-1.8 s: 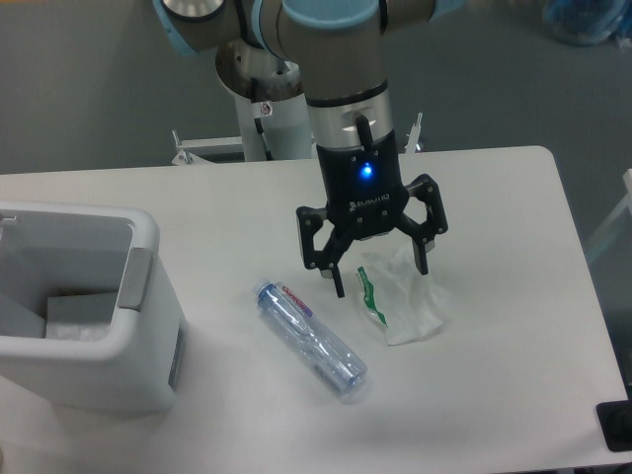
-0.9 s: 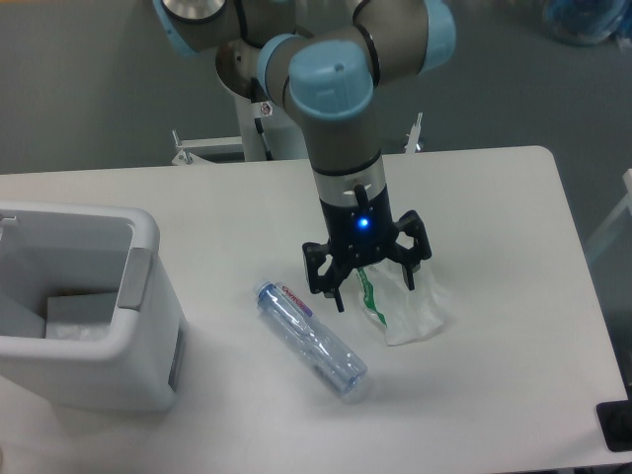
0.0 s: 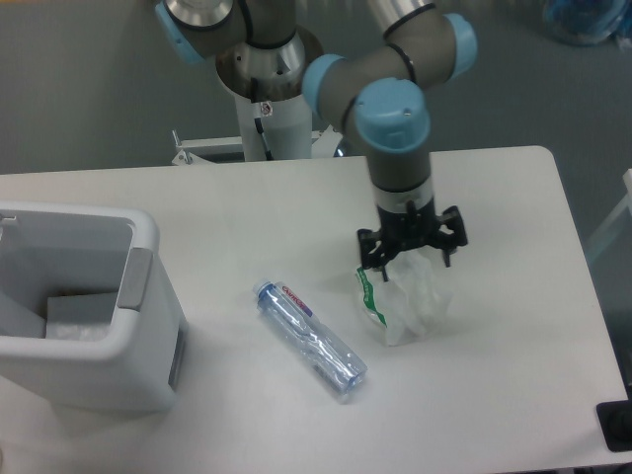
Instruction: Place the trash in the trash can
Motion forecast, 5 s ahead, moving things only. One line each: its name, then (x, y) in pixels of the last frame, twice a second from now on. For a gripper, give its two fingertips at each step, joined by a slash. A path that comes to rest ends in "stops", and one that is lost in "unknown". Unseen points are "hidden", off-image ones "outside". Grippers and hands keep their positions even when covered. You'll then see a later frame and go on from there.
gripper: (443, 259)/(387, 276) (465, 278)/(409, 275) (466, 303)/(411, 299) (457, 301)/(404, 296) (449, 304)/(397, 299) (445, 304)/(394, 298) (438, 304)/(388, 297) (438, 305)/(388, 299) (435, 305)/(393, 300) (427, 305)/(398, 302) (420, 305)/(401, 303)

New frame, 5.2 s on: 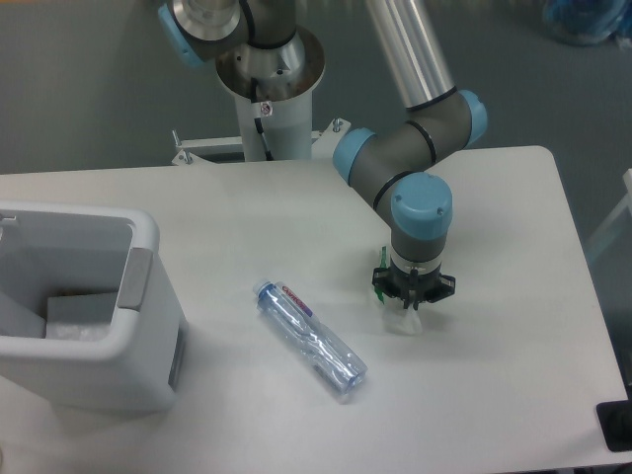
white plastic wrapper with green stripe: (403, 290) (408, 295) (392, 317) (286, 306) (159, 286) (65, 273) (49, 282) (42, 297) (60, 312) (77, 319) (77, 319)
gripper: (419, 305)/(405, 303) (419, 306)/(415, 306) (406, 328)/(402, 328) (368, 336)/(363, 336) (176, 296)/(169, 295) (76, 280)/(68, 279) (56, 290)/(50, 288) (42, 307)/(35, 305) (94, 315)/(37, 297) (131, 277)/(59, 260) (384, 259)/(321, 275)

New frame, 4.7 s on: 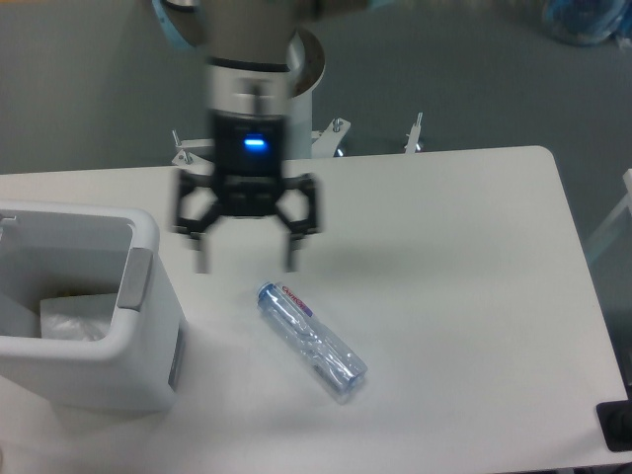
clear plastic bottle: (312, 339) (312, 339) (312, 339) (312, 339) (312, 339) (314, 334) (312, 333) (319, 323) (300, 338) (255, 307) (155, 300)
gripper: (280, 264)/(200, 264) (395, 274)/(340, 294) (403, 319)/(355, 346) (391, 347)/(345, 373) (375, 360)/(329, 385) (367, 367)/(331, 386) (361, 370)/(335, 384) (370, 358)/(340, 373) (359, 375)/(313, 390) (316, 326)/(257, 338) (215, 325)/(150, 331)

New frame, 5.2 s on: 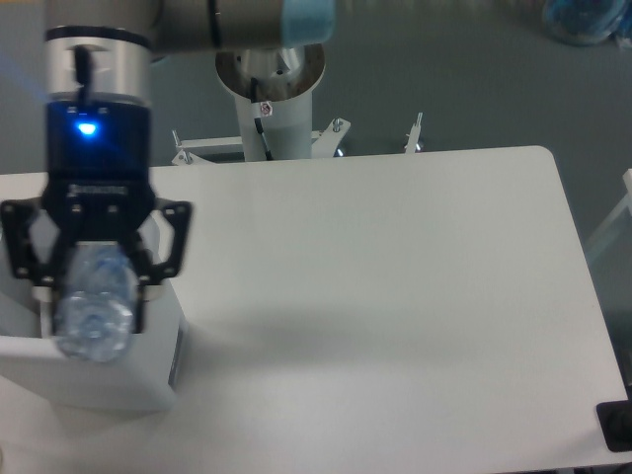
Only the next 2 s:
clear plastic bottle: (97, 299) (38, 299) (34, 301) (61, 309) (89, 316)
gripper: (136, 329)/(70, 331) (56, 336)/outside (54, 335)/outside (64, 307)/outside (72, 294)/outside

